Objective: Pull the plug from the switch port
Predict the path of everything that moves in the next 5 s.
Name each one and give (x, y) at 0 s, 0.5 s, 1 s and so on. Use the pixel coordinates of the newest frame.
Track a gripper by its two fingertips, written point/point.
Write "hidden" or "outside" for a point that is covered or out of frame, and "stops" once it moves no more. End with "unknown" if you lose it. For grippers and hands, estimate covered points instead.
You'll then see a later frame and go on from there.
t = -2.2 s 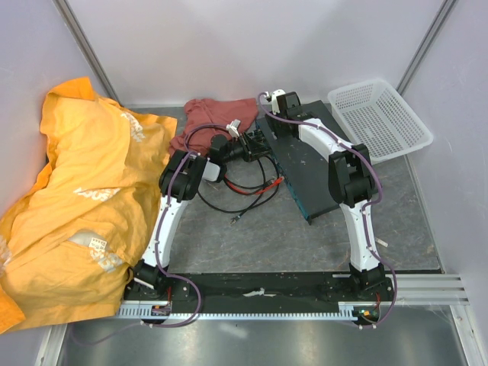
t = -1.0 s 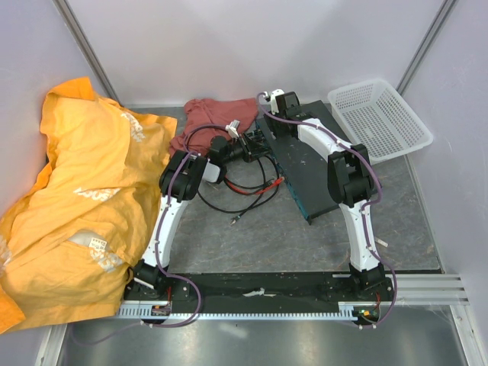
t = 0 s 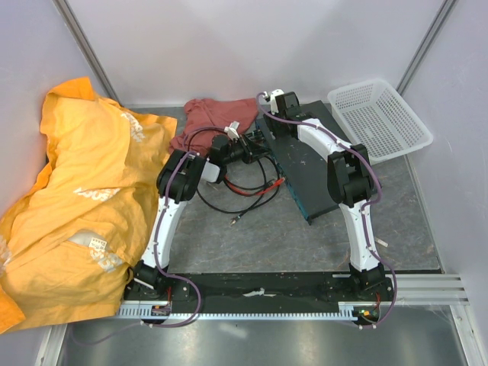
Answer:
robot's left gripper: (271, 152)/(271, 152) (268, 154)/(268, 154) (267, 158)/(268, 157) (262, 135)/(265, 141) (265, 141)/(266, 148) (269, 145)/(271, 152) (269, 148)/(270, 154) (271, 152)/(272, 159) (269, 148)/(272, 156) (270, 149)/(273, 155) (272, 154)/(272, 154)
robot's right gripper: (273, 136)/(284, 130) (272, 136)/(284, 130) (272, 136)/(284, 130) (273, 135)/(285, 129) (283, 133)/(295, 130) (288, 133)/(300, 130) stops

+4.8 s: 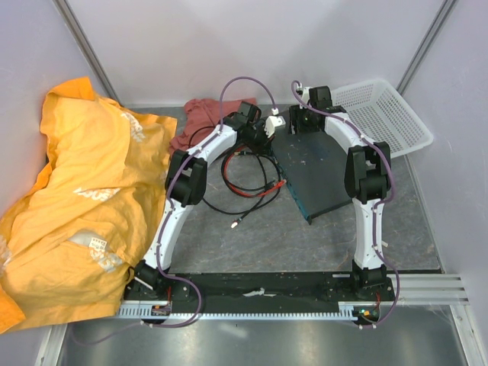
robot's left gripper: (272, 154)/(272, 154) (272, 155)/(272, 155) (270, 154)/(270, 154) (267, 159)/(267, 159) (249, 166)/(249, 166) (263, 159)/(265, 165) (269, 152)/(271, 158) (264, 158)/(267, 164) (265, 155)/(267, 162) stops

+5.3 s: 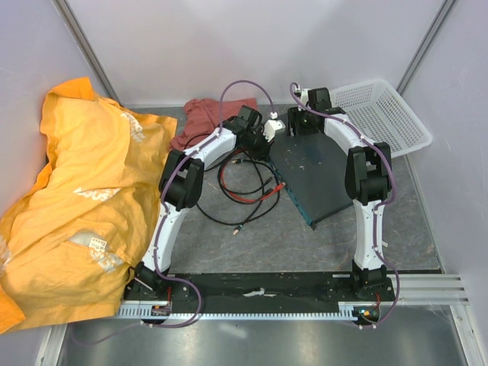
robot's left gripper: (269, 160)/(269, 160) (269, 160)/(269, 160) (267, 160)/(267, 160) (265, 162)/(265, 162) (246, 168)/(246, 168) (257, 161)/(261, 167) (266, 156)/(270, 163) (265, 158)/(269, 165) (268, 162)/(268, 163) stops

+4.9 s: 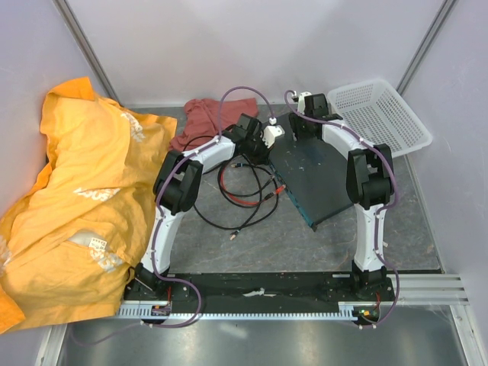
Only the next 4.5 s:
long black cable: (230, 194) (230, 197) (230, 199) (228, 206) (227, 213) stops
red cable: (246, 185) (246, 187) (245, 189) (244, 195) (243, 202) stops
coiled black cable: (246, 183) (246, 185) (246, 187) (245, 194) (244, 201) stops
robot's left gripper: (267, 163)/(267, 163) (266, 163)/(266, 163) (264, 168)/(264, 168) (255, 179)/(255, 179) (248, 191)/(251, 195) (261, 168)/(267, 174) (259, 172)/(265, 178) (262, 174)/(265, 177) stops
robot's right gripper: (294, 139)/(305, 136) (294, 139)/(305, 136) (292, 142)/(303, 139) (289, 147)/(300, 143) stops

